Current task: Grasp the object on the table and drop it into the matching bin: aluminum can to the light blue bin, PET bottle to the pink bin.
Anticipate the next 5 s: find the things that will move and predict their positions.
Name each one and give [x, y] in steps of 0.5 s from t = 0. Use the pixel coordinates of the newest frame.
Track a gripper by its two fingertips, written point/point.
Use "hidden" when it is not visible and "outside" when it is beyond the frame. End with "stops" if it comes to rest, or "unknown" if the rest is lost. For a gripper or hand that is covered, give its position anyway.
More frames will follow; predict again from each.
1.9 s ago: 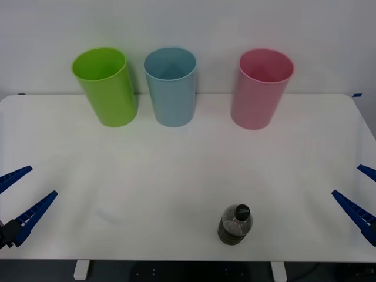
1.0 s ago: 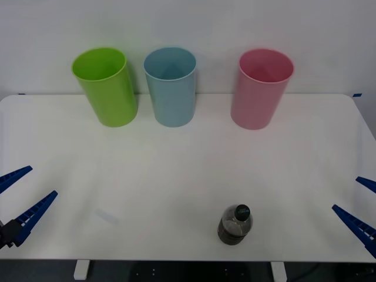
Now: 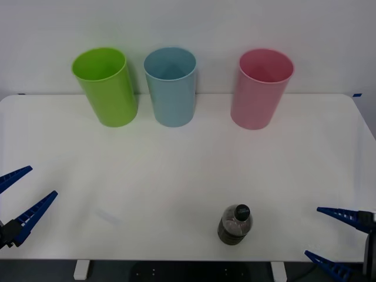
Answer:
PET bottle with black cap: [236, 224] [236, 224] [236, 224] [236, 224] [236, 224] [236, 224] [236, 224] [236, 224] [239, 222] [245, 215] [258, 195]
robot's right gripper: [309, 251]/[320, 211] [290, 252]/[298, 212] [275, 254]/[283, 212] [259, 254]/[266, 213] [241, 250]/[251, 210] [228, 248]/[238, 209] [218, 245]/[229, 207] [219, 236]/[227, 212] [224, 227]/[227, 218] [229, 218]/[232, 209] [241, 195]/[245, 187]

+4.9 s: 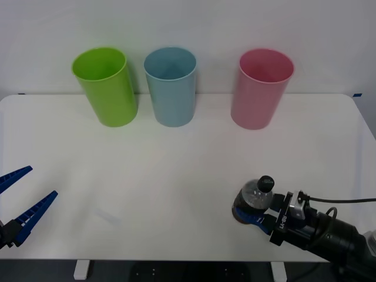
PET bottle with black cap: [253, 201] [274, 176] [305, 142] [323, 107] [331, 76] [323, 50] [316, 25] [293, 21] [281, 20] [278, 18] [258, 86]
robot's right gripper: [237, 202]/[241, 194] [256, 178]/[261, 171] [284, 143]/[289, 138] [303, 109]/[309, 105] [313, 71]/[319, 68] [310, 43]/[316, 40] [295, 30]/[302, 28] [276, 25]/[282, 24] [263, 25]/[270, 23] [260, 25]/[275, 20] [253, 26]/[281, 17]

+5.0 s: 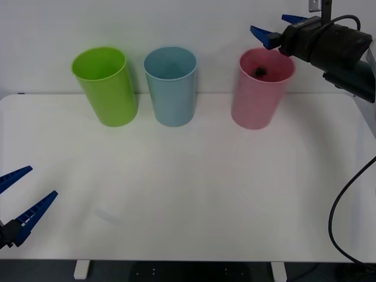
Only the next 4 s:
robot's right gripper: [253, 26]/[281, 17] [254, 26]/[281, 16] [264, 34]/[291, 21] [276, 56]/[300, 40] [288, 92]/[307, 69] [294, 131]/[310, 102] [305, 166]/[319, 133] [315, 195]/[328, 158] [320, 211]/[333, 174]

